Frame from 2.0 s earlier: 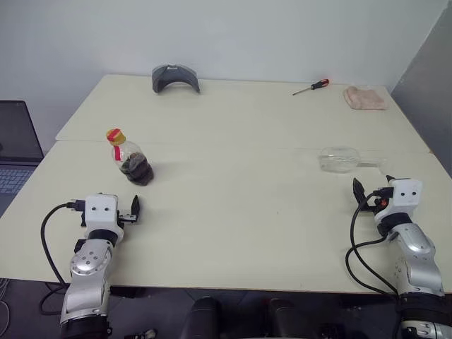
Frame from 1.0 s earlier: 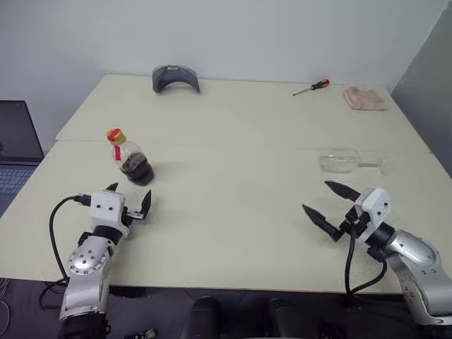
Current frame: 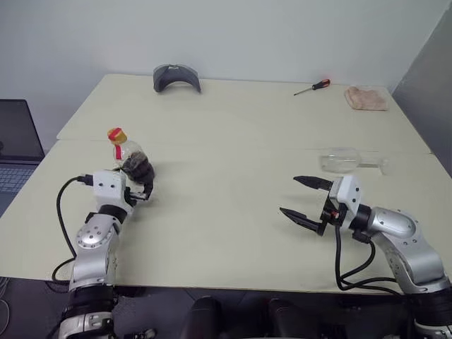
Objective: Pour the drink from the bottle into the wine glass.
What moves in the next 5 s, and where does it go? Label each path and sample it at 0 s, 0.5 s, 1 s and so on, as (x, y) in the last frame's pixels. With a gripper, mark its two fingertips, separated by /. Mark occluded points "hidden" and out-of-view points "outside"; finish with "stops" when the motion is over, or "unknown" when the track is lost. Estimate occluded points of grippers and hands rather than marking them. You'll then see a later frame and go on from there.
plastic bottle of dark drink: (132, 161) (137, 162) (143, 163) (169, 165) (243, 177) (268, 195) (272, 196) (273, 197) (273, 199) (278, 198) (282, 195)
yellow bottle cap with red tape: (115, 136) (122, 136) (130, 137) (162, 140) (245, 151) (274, 172) (279, 173) (280, 174) (282, 177) (287, 178) (292, 174)
left gripper: (124, 166)/(153, 172) (129, 160)/(154, 164) (135, 157)/(157, 159) (164, 157)/(183, 161) (245, 168)/(258, 178) (277, 189)/(282, 202) (281, 189)/(287, 203) (281, 190)/(287, 204) (281, 192)/(286, 206) (286, 192)/(292, 207) (290, 189)/(295, 202)
right gripper: (280, 208)/(293, 178) (274, 203)/(289, 174) (270, 201)/(284, 171) (274, 196)/(291, 166) (275, 186)/(299, 158) (270, 185)/(291, 153) (261, 181)/(274, 156) (266, 177)/(271, 164) (271, 183)/(273, 165) (275, 178)/(289, 154) (267, 175)/(294, 156)

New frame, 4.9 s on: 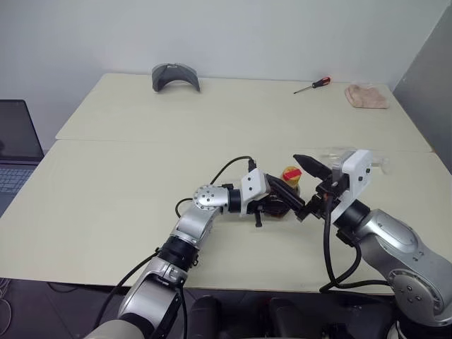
right gripper: (266, 174)/(293, 155) (270, 175)/(295, 160) (276, 171)/(288, 162) (279, 179)/(282, 165) (275, 178)/(295, 153) (286, 174)/(311, 151) (296, 189)/(318, 164) (289, 178)/(313, 156) (295, 183)/(317, 162) (289, 186)/(310, 164) (284, 174)/(297, 161)

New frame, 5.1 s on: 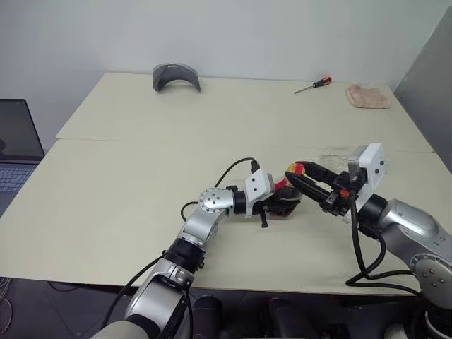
plastic bottle of dark drink: (287, 195) (287, 195) (290, 194) (293, 195) (287, 189) (202, 148) (147, 146) (156, 146) stops
yellow bottle cap with red tape: (296, 170) (295, 158) (353, 198) (369, 220) (369, 222) hidden hidden hidden hidden hidden (369, 222)
left gripper: (295, 188)/(301, 201) (295, 188)/(300, 202) (299, 189)/(305, 203) (302, 190)/(308, 205) (296, 184)/(302, 197) (196, 142)/(213, 145) (137, 143)/(158, 144) (145, 142)/(172, 142) (144, 152)/(176, 156) (163, 163)/(190, 172) (225, 165)/(246, 184)
right gripper: (285, 172)/(296, 162) (285, 158)/(297, 152) (342, 196)/(354, 191) (357, 215)/(375, 213) (355, 214)/(386, 210) (268, 186)/(290, 160) (233, 188)/(250, 160) (232, 191)/(248, 162) (240, 204)/(255, 173) (274, 204)/(293, 176) (322, 189)/(350, 167)

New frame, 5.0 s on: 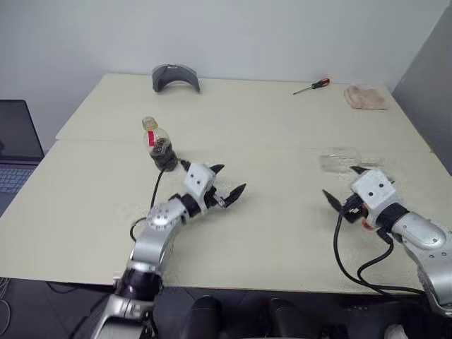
yellow bottle cap with red tape: (369, 222) (369, 222) (369, 222) (362, 213) stops
clear wine glass: (351, 160) (351, 160) (351, 160) (348, 158) (319, 154) (291, 149) (263, 162) (265, 160) (258, 150) stops
left gripper: (225, 165)/(246, 184) (260, 165)/(271, 194) (271, 165)/(282, 196) (272, 163)/(284, 194) (249, 167)/(263, 196) (226, 170)/(242, 199) (211, 174)/(227, 202) (208, 168)/(224, 197) (206, 164)/(222, 192) (209, 165)/(225, 194) (205, 169)/(222, 196)
right gripper: (322, 189)/(350, 167) (358, 168)/(379, 145) (357, 167)/(368, 148) (358, 159)/(364, 145) (319, 160)/(326, 152) (280, 162)/(288, 159) (256, 175)/(264, 173) (256, 171)/(265, 170) (249, 162)/(257, 162) (242, 169)/(261, 162) (261, 195)/(278, 176)

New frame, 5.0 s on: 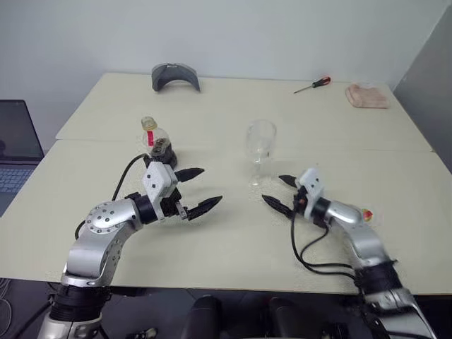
plastic bottle of dark drink: (158, 146) (158, 146) (158, 146) (158, 146) (158, 146) (160, 145) (181, 137) (227, 115) (227, 111) (228, 105) (231, 98)
left gripper: (205, 169)/(222, 196) (187, 178)/(210, 197) (151, 169)/(181, 176) (143, 160)/(172, 164) (148, 142)/(179, 145) (150, 141)/(171, 142) (169, 131)/(189, 135) (216, 109)/(234, 122) (218, 101)/(230, 117) (222, 91)/(230, 109) (225, 82)/(230, 102)
right gripper: (261, 195)/(278, 176) (268, 225)/(284, 198) (266, 215)/(282, 182) (264, 208)/(281, 175) (260, 205)/(277, 172) (257, 200)/(275, 168) (260, 189)/(280, 159) (266, 162)/(292, 139) (258, 148)/(288, 129) (246, 156)/(273, 138) (246, 154)/(273, 137)

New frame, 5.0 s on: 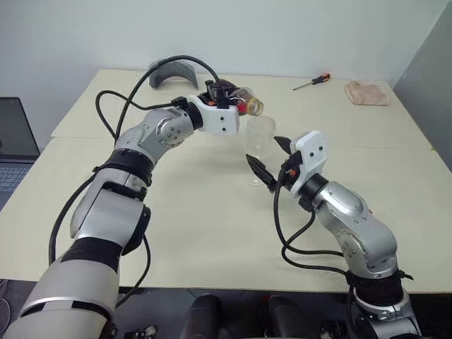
plastic bottle of dark drink: (231, 98) (233, 92) (230, 88) (230, 89) (229, 87) (229, 86) (228, 85) (228, 83) (229, 81) (231, 81) (226, 90)
left gripper: (225, 82)/(230, 102) (226, 76)/(231, 96) (226, 74)/(226, 94) (226, 76)/(226, 95) (226, 75)/(226, 94) (226, 73)/(225, 92) (227, 73)/(225, 91) (228, 71)/(225, 89) (230, 69)/(225, 87) (232, 69)/(227, 87) (224, 78)/(227, 97)
right gripper: (246, 154)/(273, 137) (254, 156)/(282, 139) (256, 158)/(284, 141) (254, 160)/(282, 143) (252, 158)/(280, 141) (252, 156)/(280, 137) (252, 157)/(280, 138) (251, 159)/(278, 140) (251, 159)/(278, 140) (250, 160)/(278, 141) (245, 167)/(272, 147)

